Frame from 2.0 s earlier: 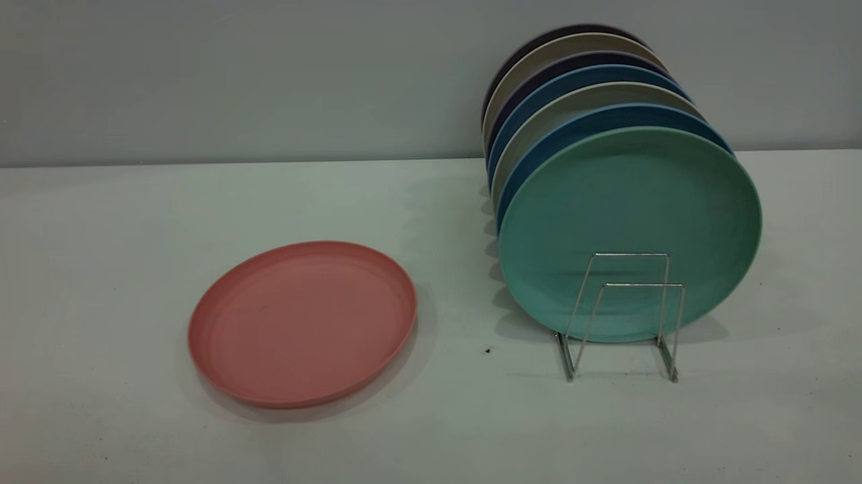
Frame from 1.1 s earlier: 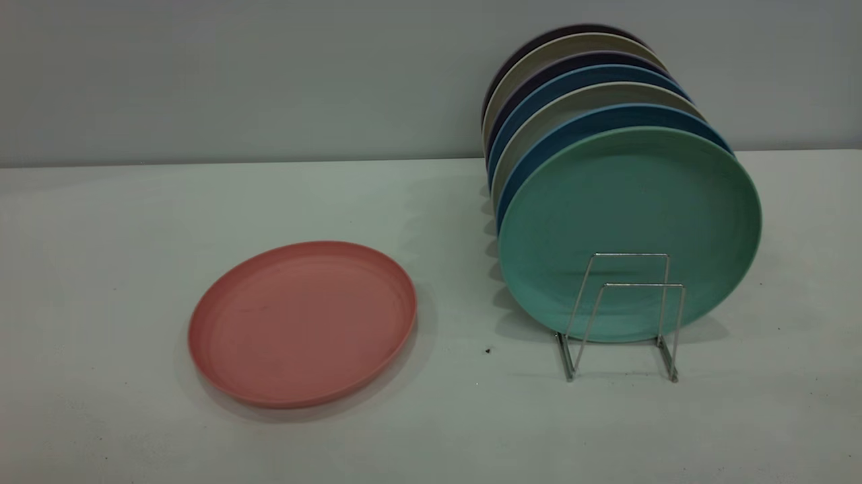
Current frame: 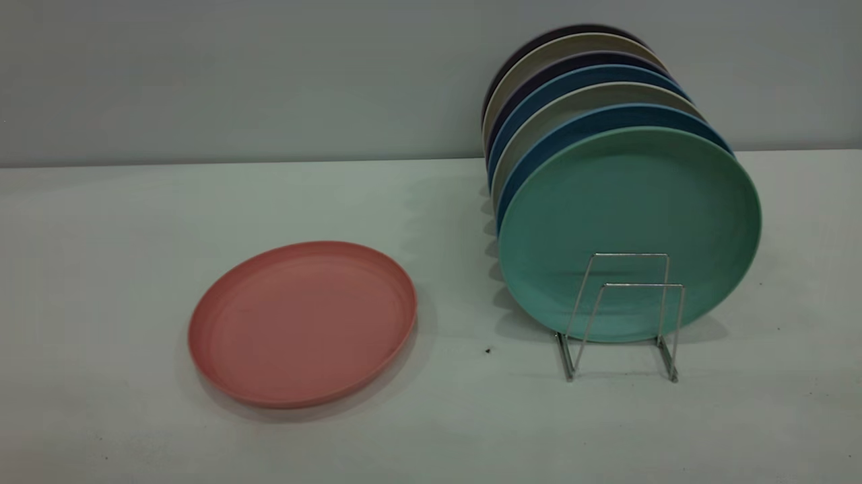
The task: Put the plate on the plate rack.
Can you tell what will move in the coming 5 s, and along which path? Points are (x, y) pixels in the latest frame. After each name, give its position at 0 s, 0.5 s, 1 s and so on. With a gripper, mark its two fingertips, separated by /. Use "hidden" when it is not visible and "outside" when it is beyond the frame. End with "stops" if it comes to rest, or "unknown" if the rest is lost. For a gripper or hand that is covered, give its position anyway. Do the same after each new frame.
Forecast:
robot's left gripper: outside outside outside (10, 222)/(45, 212) (92, 291)/(121, 281) (169, 283)/(194, 274) (166, 305)/(192, 299) (182, 300)/(209, 293) (191, 323)/(218, 315) (198, 319)/(216, 314) (218, 333)/(223, 331)

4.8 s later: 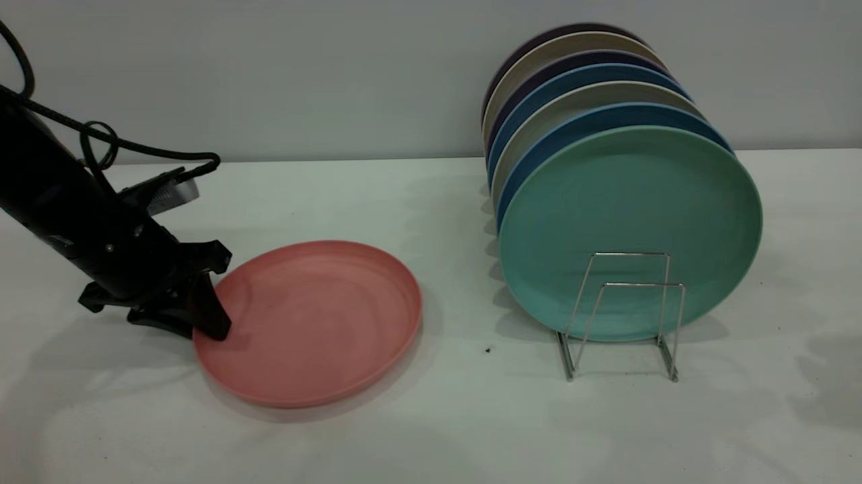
pink plate: (308, 324) (310, 322) (316, 267) (361, 243) (405, 218) (446, 200) (475, 205) (504, 209) (534, 217) (565, 225) (580, 247)
robot's left gripper: (212, 334)/(225, 330) (219, 319)/(221, 319) (211, 222)/(213, 221) (235, 146)/(236, 146) (321, 164)/(322, 164) (338, 167)/(339, 167) (362, 167)/(364, 167) (394, 175)/(396, 175) (401, 166)/(402, 166) (442, 187)/(444, 187) (451, 195)/(452, 194)
robot's right gripper: outside outside outside (849, 111)/outside (823, 87)/(836, 103) (785, 111)/(798, 126) (776, 125)/(788, 141) (681, 181)/(705, 197) (666, 175)/(691, 192) (652, 173)/(675, 191) (662, 218)/(668, 222)

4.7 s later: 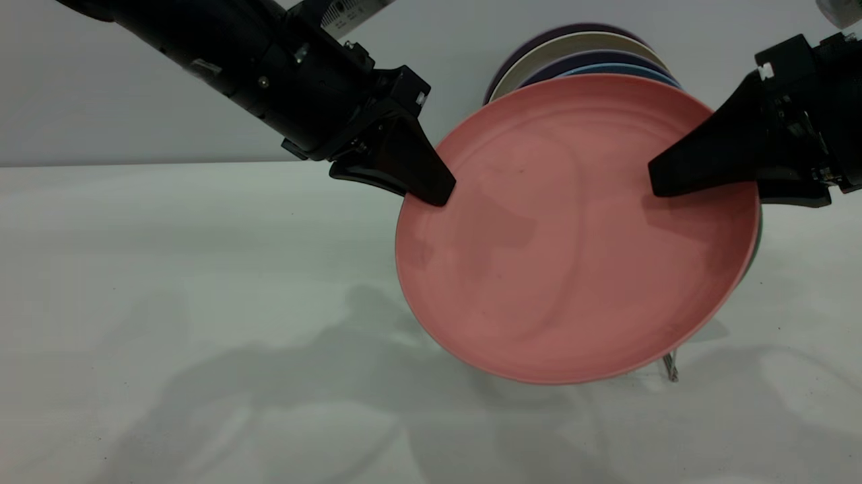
pink plate: (576, 229) (583, 258) (599, 290) (653, 319) (719, 292) (749, 256) (751, 163) (724, 135) (694, 138) (676, 146) (661, 175)
robot's left gripper: (448, 193)/(450, 193) (450, 197)/(451, 197) (445, 192)/(471, 187) (430, 168)/(466, 161) (413, 164)/(448, 158) (333, 144)/(363, 130) (329, 139)/(359, 125) stops
robot's right gripper: (655, 181)/(673, 195) (661, 226)/(666, 230) (676, 251)/(681, 252) (721, 256)/(726, 255) (765, 202)/(767, 195) (762, 154)/(763, 145) (758, 71)/(759, 60) (733, 51)/(734, 41) (702, 37)/(702, 26) (680, 70)/(680, 59) (654, 113)/(653, 103)

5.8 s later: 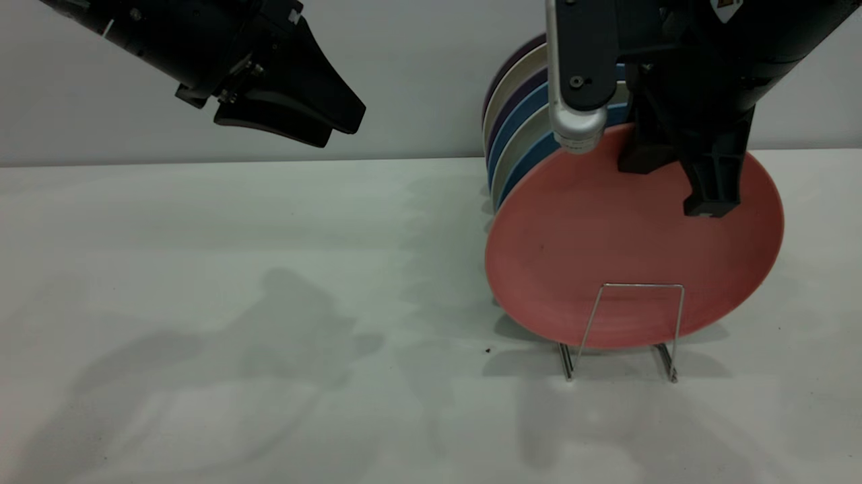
pink plate: (634, 235) (641, 239) (642, 262) stops
robot's left gripper: (332, 134)/(361, 119) (332, 133)/(361, 119) (332, 133)/(361, 119) (322, 75)/(352, 59) outside outside outside outside outside outside outside
robot's right gripper: (630, 163)/(629, 153) (636, 163)/(635, 154) (652, 187)/(648, 153) (729, 63)/(731, 22) outside outside outside outside outside outside outside

